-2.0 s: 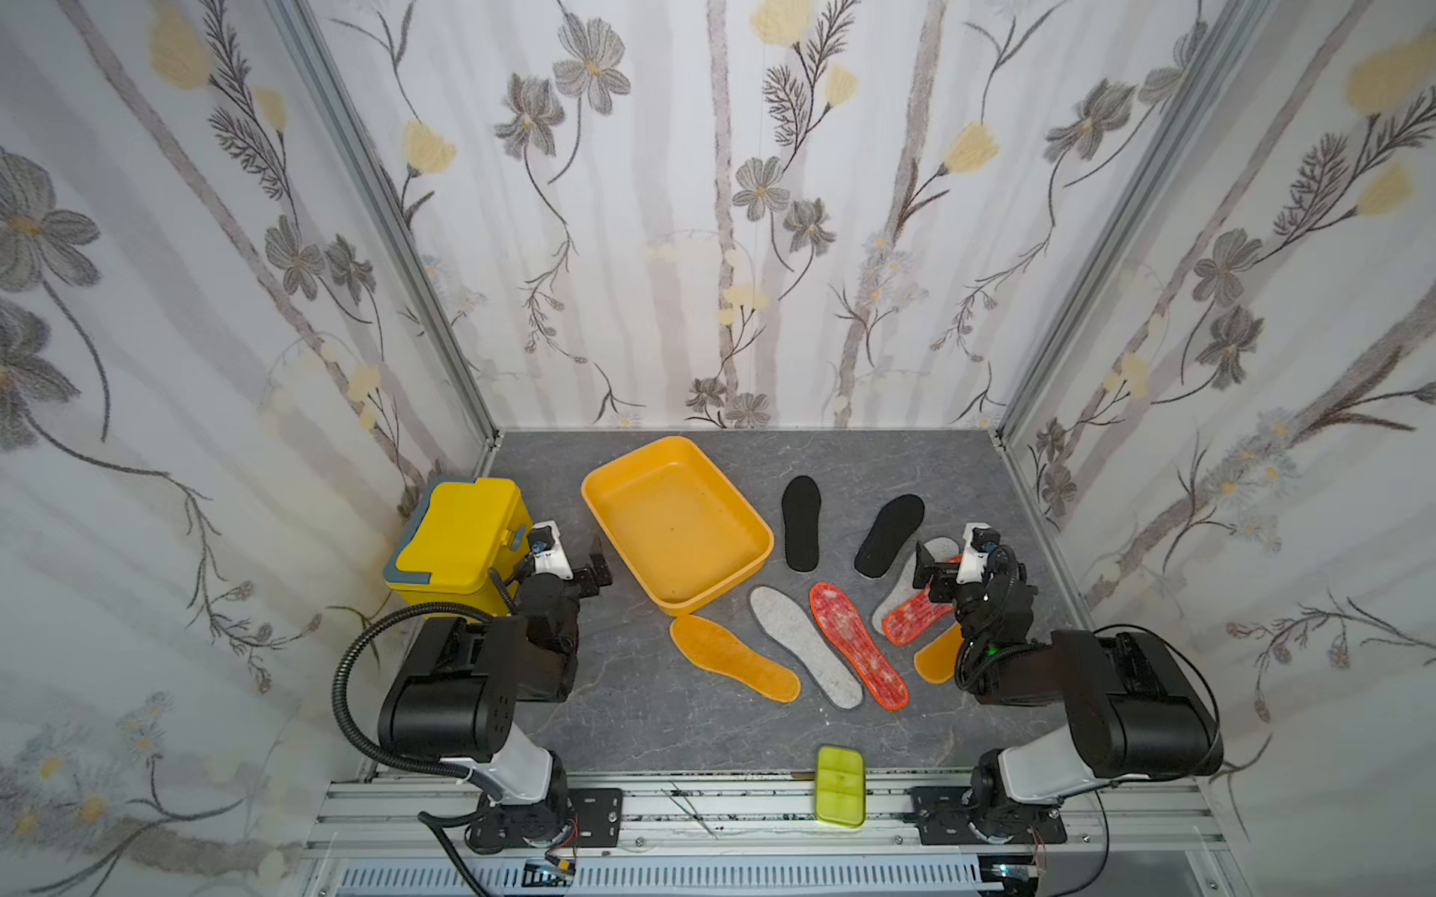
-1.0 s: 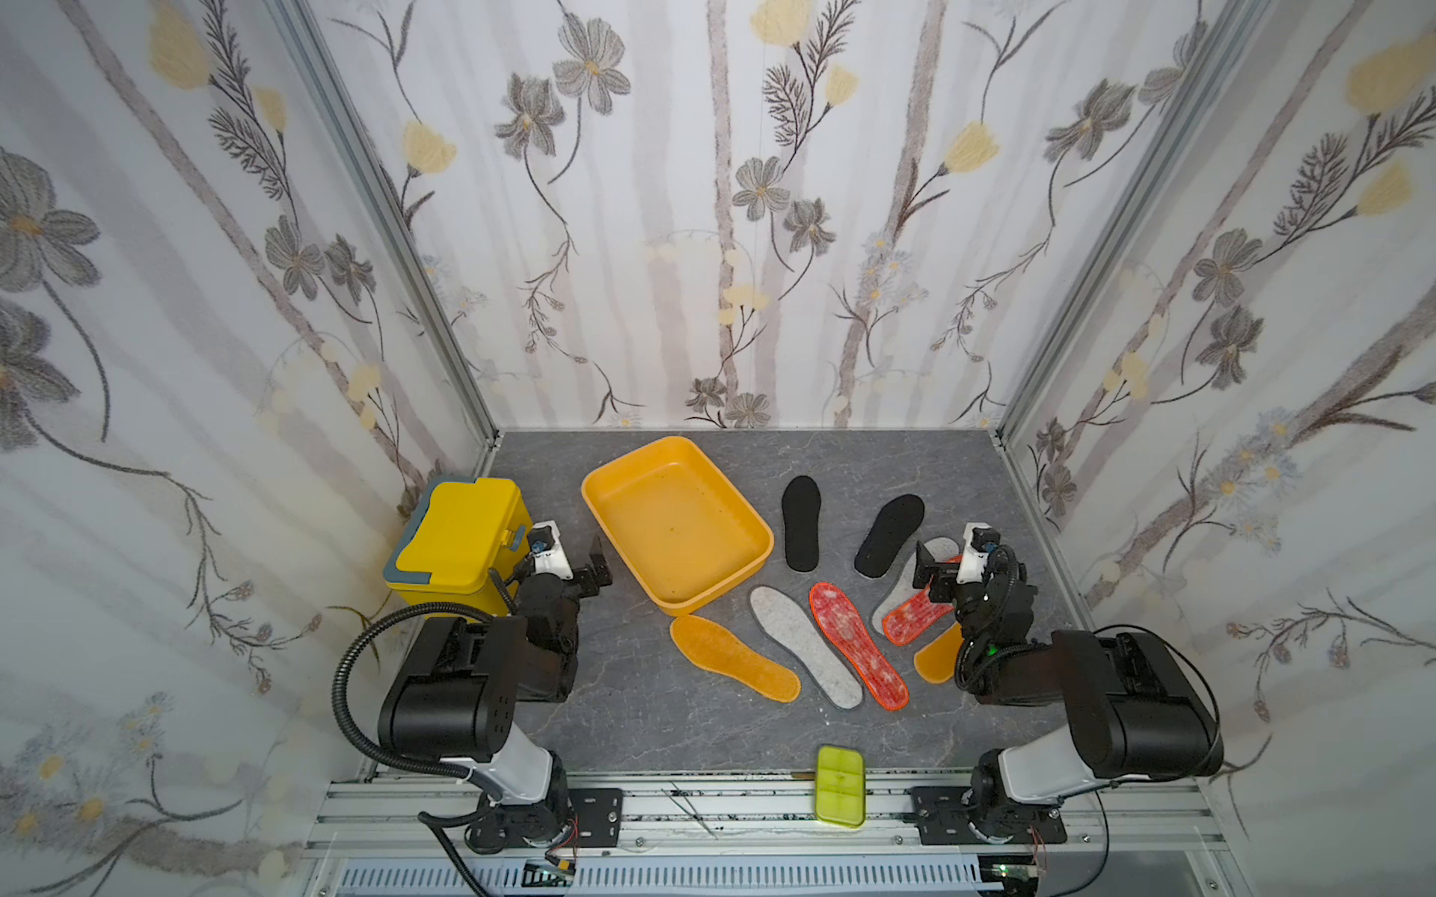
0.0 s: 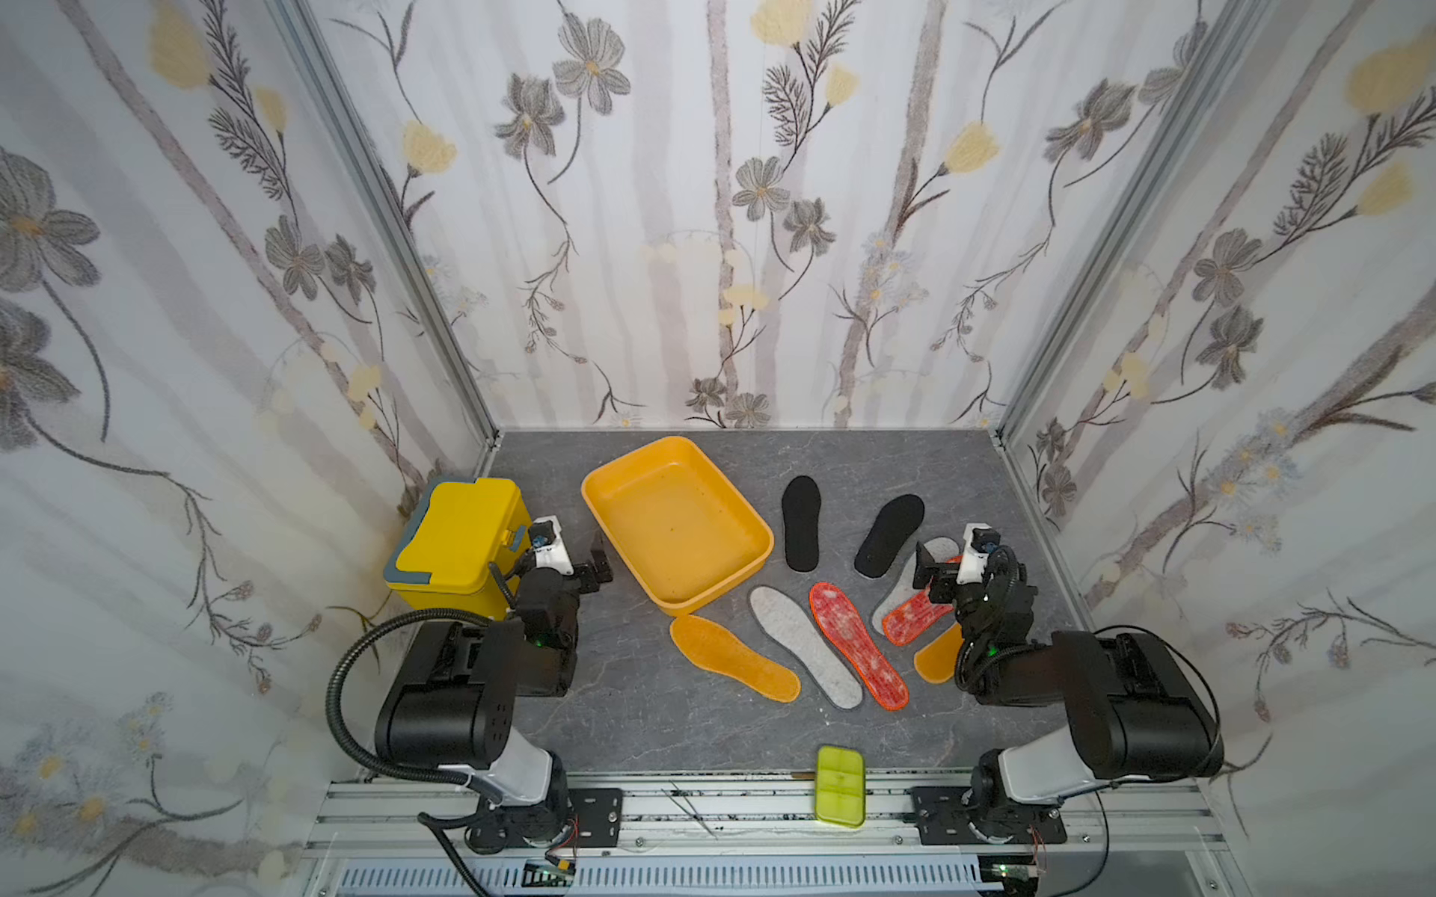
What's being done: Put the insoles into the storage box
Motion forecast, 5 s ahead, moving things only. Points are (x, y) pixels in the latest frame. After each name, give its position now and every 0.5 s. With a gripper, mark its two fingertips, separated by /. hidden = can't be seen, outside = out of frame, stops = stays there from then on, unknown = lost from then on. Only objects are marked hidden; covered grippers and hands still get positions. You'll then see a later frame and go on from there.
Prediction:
black insole: (801, 523) (801, 523) (801, 523) (801, 523) (801, 523) (801, 523) (801, 523) (799, 521) (802, 513) (791, 474) (737, 482)
robot's left gripper: (540, 544)/(596, 535) (536, 505)/(596, 495) (579, 536)/(627, 515) (626, 540)/(667, 514) (619, 567)/(658, 530) (617, 562)/(650, 519) (640, 545)/(672, 508) (645, 547)/(679, 510) (649, 546)/(684, 509) (657, 529)/(693, 497) (672, 521)/(700, 499)
robot's right gripper: (918, 544)/(971, 544) (931, 494)/(985, 498) (844, 478)/(880, 485) (808, 505)/(835, 511) (809, 520)/(833, 524) (804, 528)/(825, 532) (800, 535)/(816, 538) (805, 536)/(811, 537) (817, 536)/(818, 536) (820, 478)/(820, 478) (742, 506)/(742, 506)

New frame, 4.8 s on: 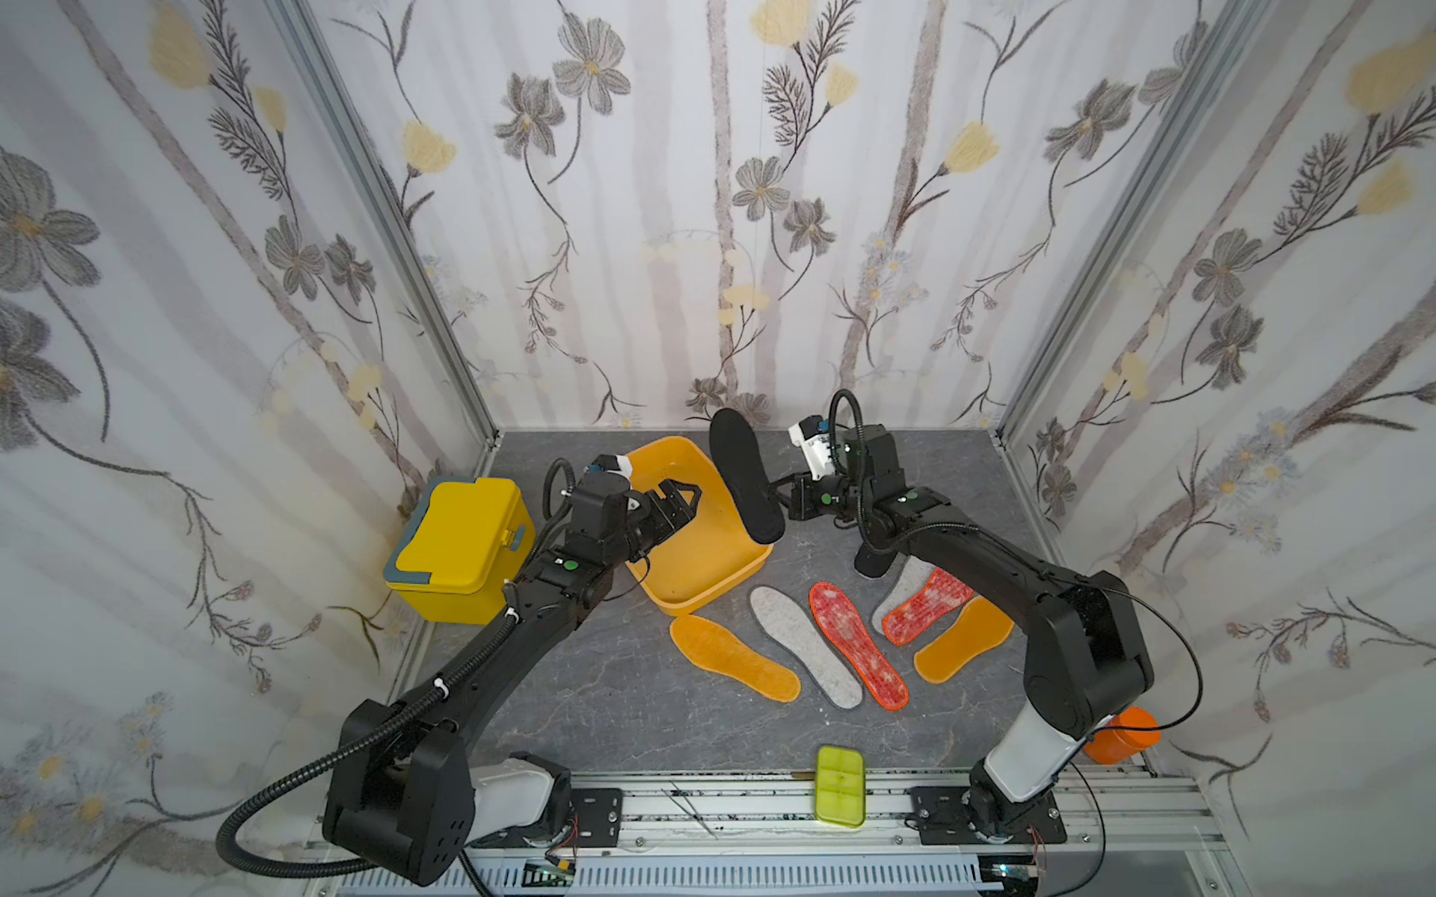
black insole: (747, 475) (722, 491) (696, 506) (691, 509) (691, 509) (675, 508) (660, 507) (673, 507) (666, 523) stops
robot's left gripper: (665, 519)/(699, 491) (674, 537)/(698, 518) (682, 531)/(693, 522) (685, 526)/(688, 524) (685, 528)/(687, 526) (667, 519)/(669, 518) (656, 519)/(658, 518) (668, 517)/(670, 515) (661, 536)/(663, 534) stops
robot's right gripper: (770, 487)/(770, 487) (722, 515)/(722, 515) (712, 519)/(712, 519) (712, 521)/(712, 521) (711, 521)/(711, 521) (708, 517)/(720, 514) (730, 507)/(744, 503) (749, 520)/(763, 516) (759, 527)/(771, 524) stops

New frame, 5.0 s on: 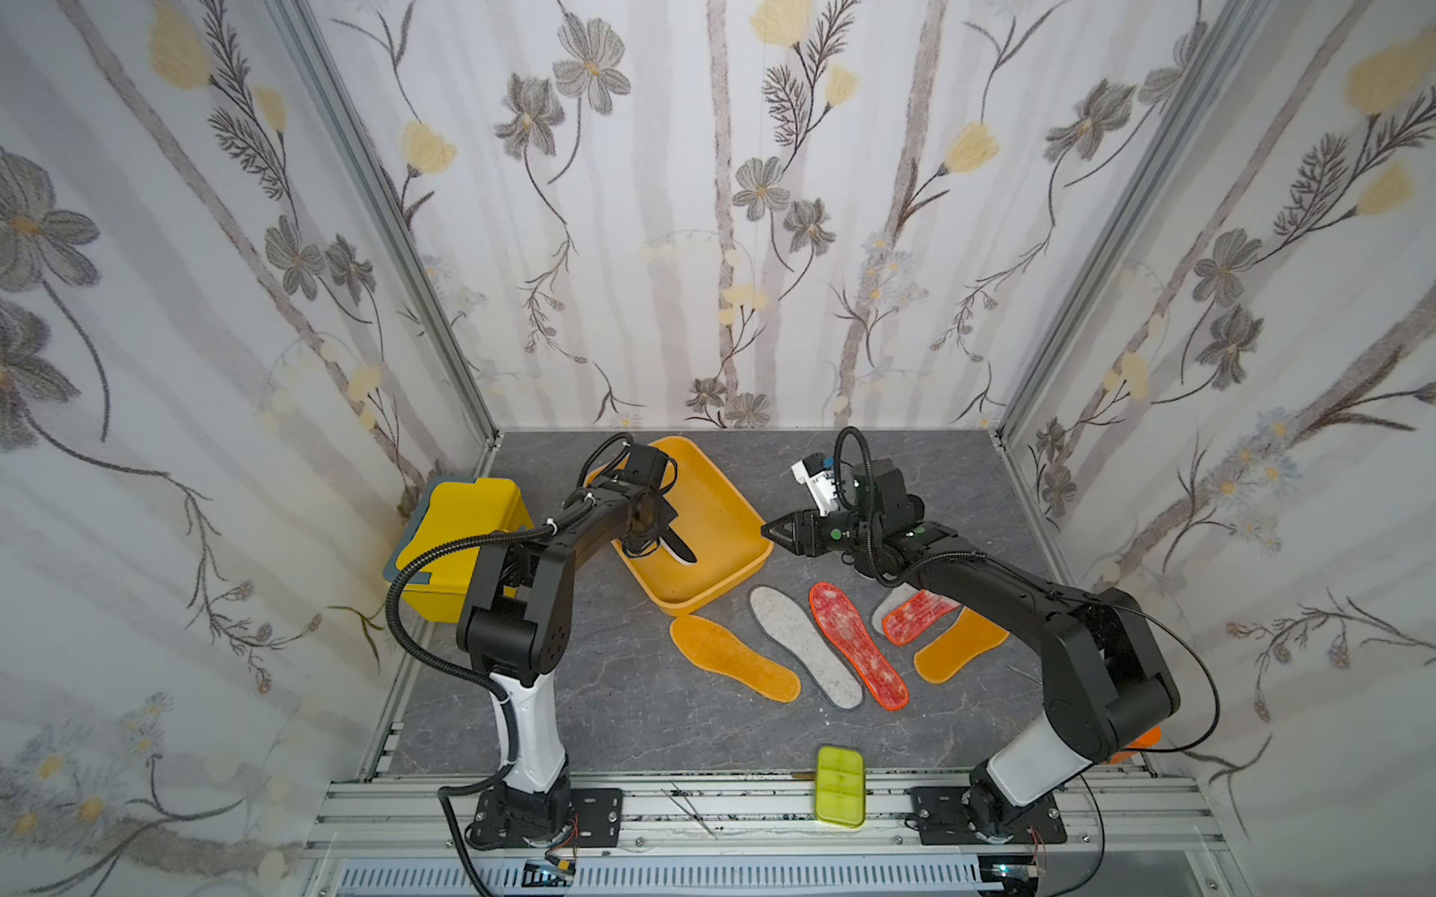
robot's left gripper: (655, 531)/(657, 529) (652, 545)/(653, 543) (652, 540)/(654, 539) (651, 543)/(654, 541) (644, 540)/(657, 531) (641, 519)/(664, 504) (667, 501)/(704, 470) (673, 526)/(708, 494) (671, 526)/(707, 495) (657, 526)/(695, 494) (655, 530)/(692, 497)
robot's right gripper: (762, 530)/(774, 528) (763, 531)/(774, 529) (765, 532)/(777, 530) (765, 532)/(777, 530) (766, 534)/(778, 532) (787, 517)/(805, 518) (877, 519)/(909, 538) (875, 529)/(903, 553) (877, 528)/(903, 552) (877, 525)/(895, 541) (885, 538)/(888, 540)

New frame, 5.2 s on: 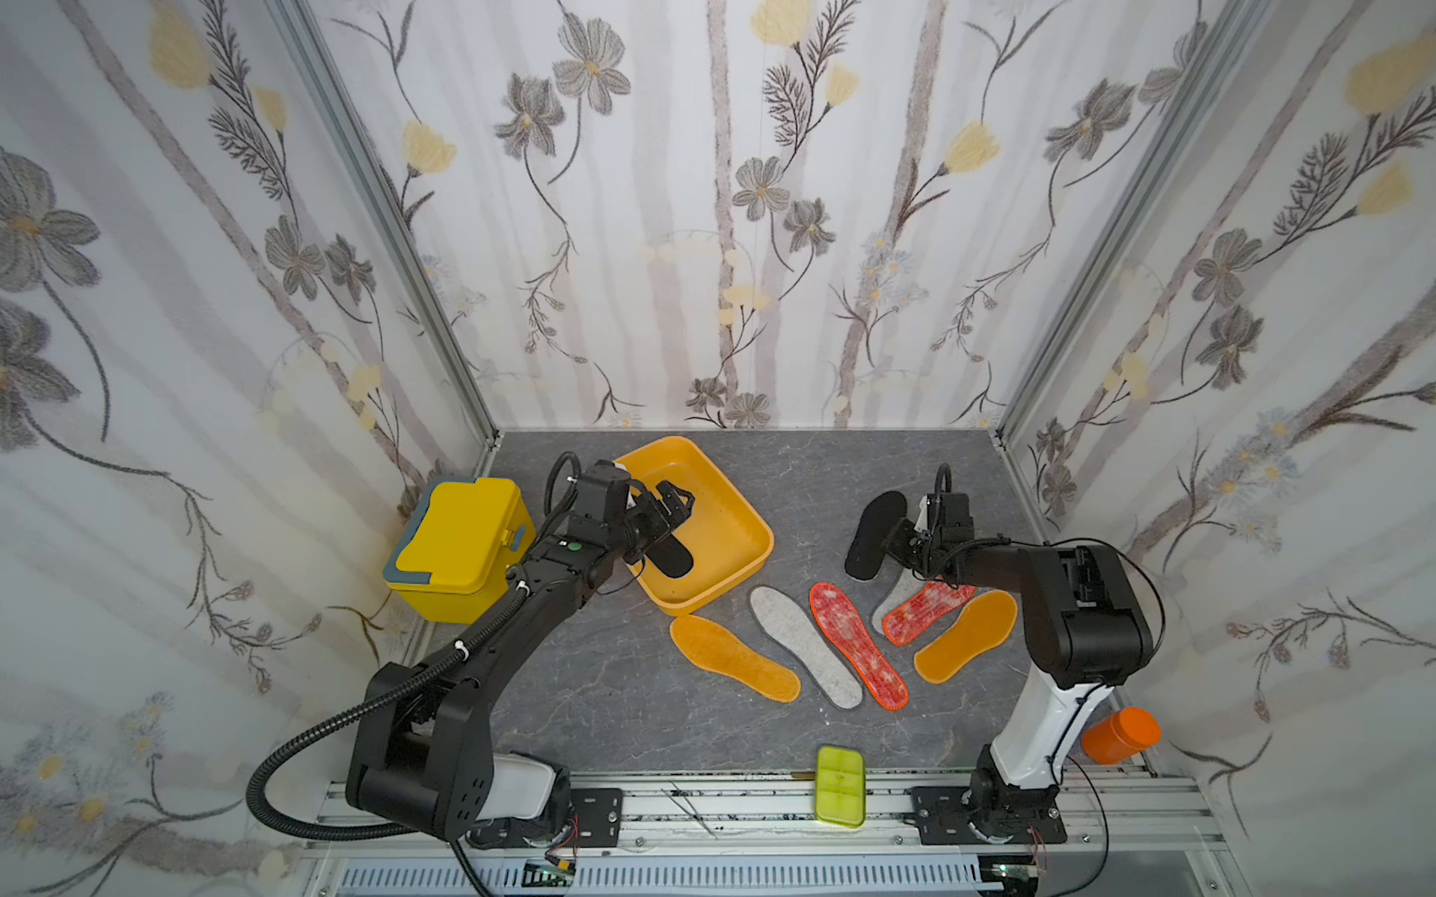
black insole: (875, 534) (871, 482) (783, 464) (743, 495) (722, 507) (717, 509) (712, 511) (710, 511) (703, 504) (697, 496) (704, 508)
robot's left gripper: (655, 530)/(692, 497) (655, 537)/(692, 504) (688, 526)/(720, 498) (689, 527)/(713, 505) (675, 525)/(698, 504) (685, 532)/(701, 516) (698, 527)/(706, 520) (701, 525)/(703, 523) (691, 520)/(692, 518) (691, 499)/(692, 497) (694, 518)/(695, 517)
robot's right gripper: (886, 541)/(887, 542) (884, 492)/(884, 492) (802, 469)/(802, 469) (744, 504)/(744, 504) (737, 509)/(737, 509) (733, 508)/(733, 508) (726, 511)/(726, 511) (726, 512)/(726, 512) (728, 504)/(742, 503) (770, 492)/(785, 491) (786, 500)/(800, 500)

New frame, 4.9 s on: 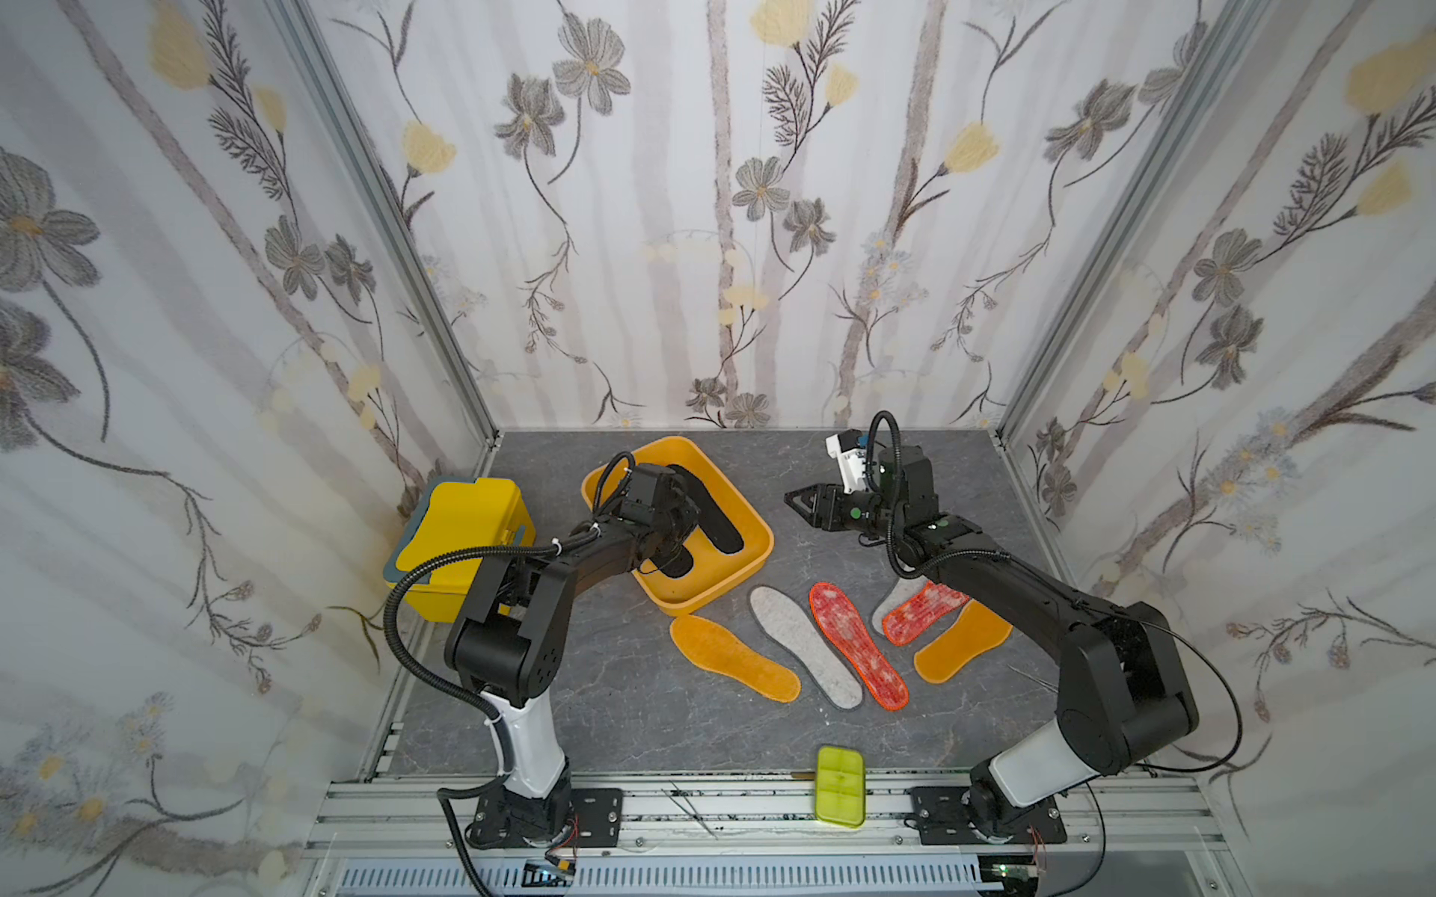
robot's left gripper: (693, 516)/(695, 514) (691, 521)/(693, 518) (692, 525)/(693, 523) (692, 528)/(694, 526) (692, 523)/(696, 519) (682, 529)/(700, 509) (666, 500)/(698, 467) (663, 534)/(697, 499) (663, 542)/(693, 507) stops
robot's right gripper: (785, 498)/(799, 498) (790, 505)/(804, 505) (792, 507)/(805, 508) (793, 507)/(806, 508) (793, 507)/(806, 508) (796, 508)/(808, 509) (800, 505)/(813, 505) (799, 583)/(815, 576) (769, 645)/(786, 632) (751, 670)/(769, 655) (733, 686)/(749, 668)

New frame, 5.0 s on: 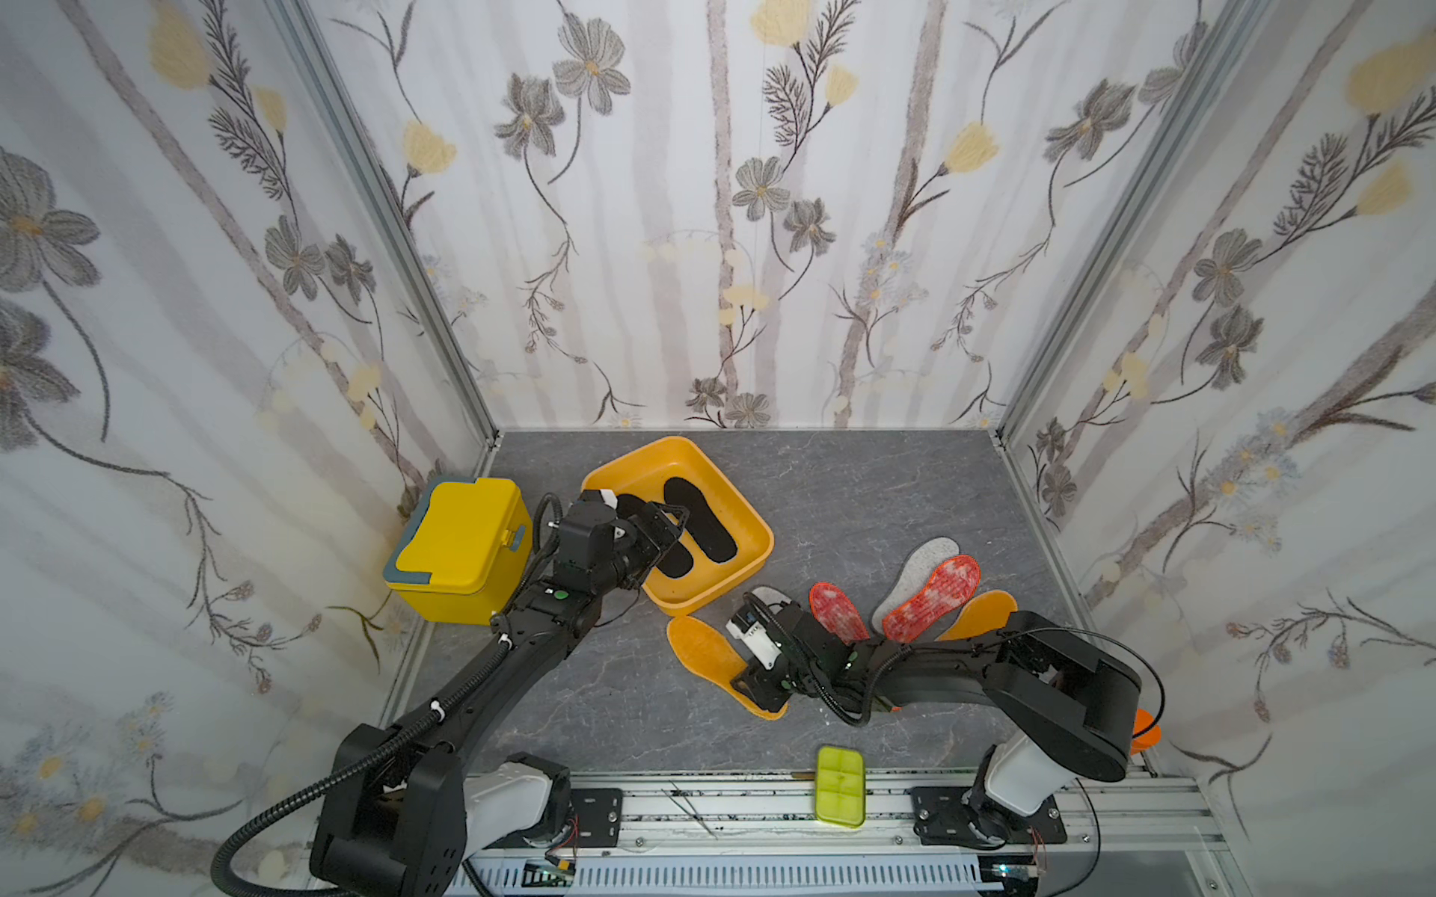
orange insole: (725, 666) (725, 666) (725, 666) (725, 666) (725, 666) (725, 666) (725, 666) (730, 665) (735, 657) (718, 618) (684, 545)
robot's left gripper: (657, 548)/(686, 511) (656, 548)/(684, 511) (657, 550)/(685, 512) (654, 552)/(682, 514) (651, 552)/(677, 514) (648, 554)/(675, 515) (647, 553)/(673, 514) (646, 553)/(673, 514) (635, 544)/(659, 504) (619, 541)/(643, 501) (616, 544)/(639, 504)
robot's right gripper: (733, 686)/(749, 668) (743, 663)/(762, 645) (773, 637)/(792, 623) (739, 668)/(758, 652) (733, 673)/(752, 656) (732, 672)/(743, 661) (729, 676)/(735, 670) (739, 676)/(740, 675) (747, 668)/(747, 668) (742, 632)/(742, 632) (695, 552)/(696, 552)

